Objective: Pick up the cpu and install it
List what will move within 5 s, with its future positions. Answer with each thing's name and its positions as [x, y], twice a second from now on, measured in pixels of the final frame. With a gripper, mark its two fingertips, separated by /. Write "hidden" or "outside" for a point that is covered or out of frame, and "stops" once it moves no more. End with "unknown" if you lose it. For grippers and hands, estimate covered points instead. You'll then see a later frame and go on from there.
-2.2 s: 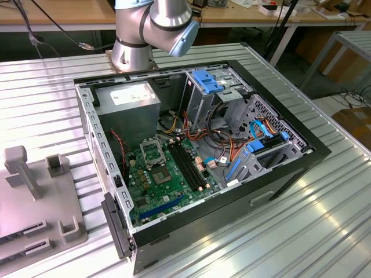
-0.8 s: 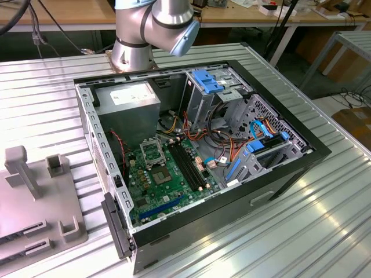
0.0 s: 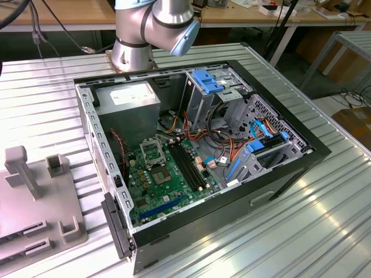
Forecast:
gripper: outside outside outside outside outside outside [2, 152]/outside [5, 151]/outside [8, 150]/outside stops

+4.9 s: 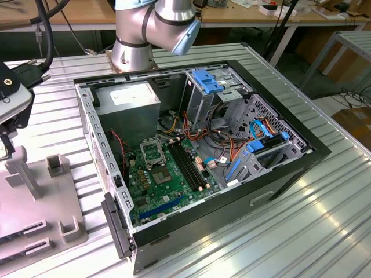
square silver CPU chip: [0, 151] [0, 150] [0, 148] [0, 146] [4, 145] [10, 144] [16, 143] [22, 141] [29, 140] [36, 138] [41, 137]
gripper: [9, 148]/outside [9, 146]/outside [9, 145]/outside [10, 143]/outside [16, 142]/outside [23, 140]/outside [31, 139]/[2, 146] [37, 137]/[9, 145] [43, 136]/[16, 143] [51, 134]/[24, 141] [55, 133]/[29, 140]

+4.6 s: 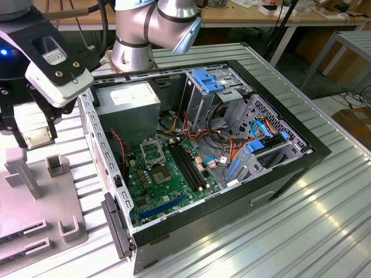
square silver CPU chip: [38, 138] [42, 136] [46, 135] [48, 133] [54, 132] [60, 131] [67, 129] [73, 128] [79, 126] [85, 125] [92, 124]
gripper: [52, 134]/[26, 141] [56, 133]/[29, 140] [58, 131]/[32, 138] [61, 130]/[34, 136] [65, 129]/[39, 135] [72, 127]/[47, 134] [78, 126]/[54, 132] [84, 125]/[60, 131] [90, 123]/[66, 130] [96, 122]/[73, 128] [102, 121]/[79, 127]

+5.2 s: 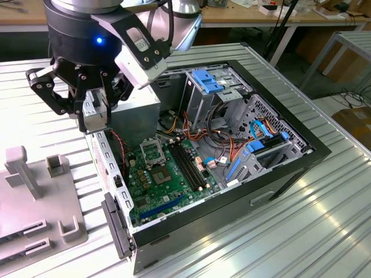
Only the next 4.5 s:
square silver CPU chip: [95, 123] [101, 122] [109, 120] [118, 118] [126, 117] [131, 116] [134, 115] [137, 115] [140, 114] [143, 114]
gripper: [104, 121]/[82, 126] [111, 119]/[89, 125] [119, 117]/[98, 123] [127, 116]/[107, 121] [134, 115]/[114, 120] [140, 113]/[121, 118] [143, 113]/[124, 118] [146, 112]/[127, 117] [148, 112]/[129, 116] [150, 111]/[132, 116]

